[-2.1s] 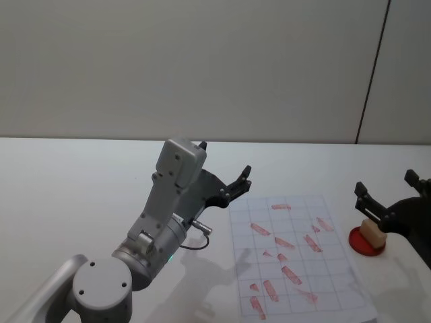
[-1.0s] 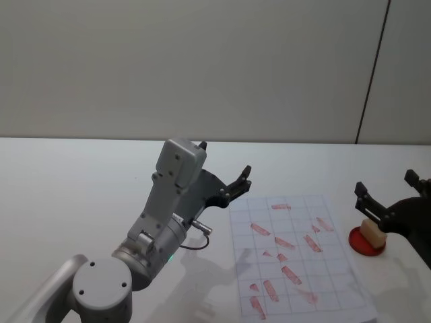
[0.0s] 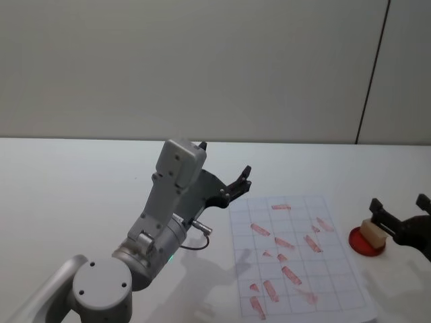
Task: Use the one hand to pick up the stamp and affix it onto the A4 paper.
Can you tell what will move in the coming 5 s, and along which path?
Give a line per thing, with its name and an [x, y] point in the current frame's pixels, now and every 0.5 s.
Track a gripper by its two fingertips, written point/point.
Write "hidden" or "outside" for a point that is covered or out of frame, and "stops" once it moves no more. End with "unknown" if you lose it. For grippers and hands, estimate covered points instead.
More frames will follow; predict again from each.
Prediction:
robot's right gripper: [374, 203]/[418, 198] [384, 222]/[426, 213] [398, 228]/outside [398, 225]/outside [386, 225]/[422, 214] [372, 230]/[407, 217] [364, 231]/[398, 219] [358, 230]/[391, 219] [353, 233]/[386, 222] [354, 235]/[382, 225] [361, 233]/[374, 228]

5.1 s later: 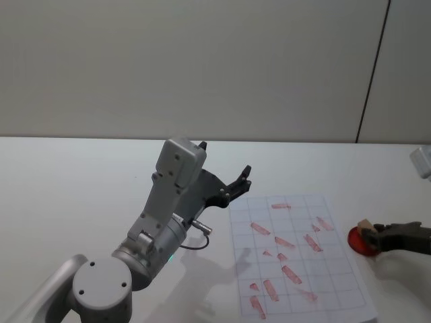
wooden block stamp: [369, 233] [368, 235] [367, 236] [363, 226] [359, 217] [357, 210] [362, 209] [347, 209] [317, 217] [296, 228] [293, 226]
robot's right gripper: [363, 232]/[373, 229] [364, 232]/[372, 229] [363, 233]/[371, 230] [363, 222]/[370, 217] [357, 208]/[365, 203] [352, 211]/[360, 206] [361, 209]/[369, 205] [344, 207]/[352, 203] [315, 215]/[322, 211] [296, 227]/[302, 223] [291, 226]/[297, 221]

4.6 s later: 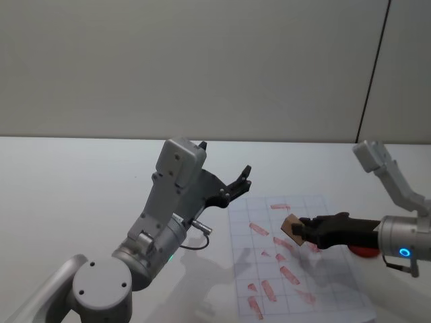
wooden block stamp: [294, 229] [292, 225] [288, 219] [287, 221] [288, 223] [290, 225] [291, 227] [291, 229] [293, 230] [295, 230] [297, 223]
robot's right gripper: [294, 228]/[300, 224] [291, 225]/[296, 220] [287, 218]/[292, 213] [285, 219]/[290, 215] [287, 218]/[293, 214] [287, 220]/[293, 216] [288, 226]/[294, 222] [288, 229]/[294, 225] [289, 231]/[295, 227] [292, 237]/[298, 233] [292, 232]/[298, 228]

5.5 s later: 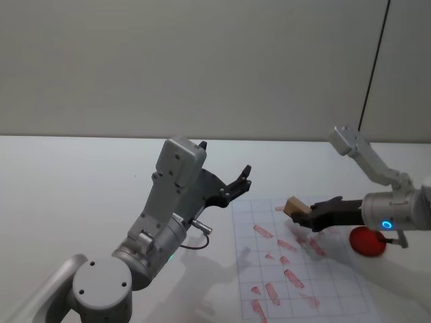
wooden block stamp: [298, 210] [310, 211] [331, 220] [356, 232] [376, 229] [397, 227] [397, 224] [393, 221] [413, 260] stops
robot's right gripper: [294, 217]/[300, 213] [305, 214]/[311, 209] [323, 231]/[330, 226] [350, 239]/[358, 235] [374, 233]/[383, 230] [392, 230]/[401, 229] [392, 229]/[401, 227] [386, 226]/[395, 224] [376, 226]/[399, 221] [369, 227]/[406, 218] [368, 210]/[405, 198]

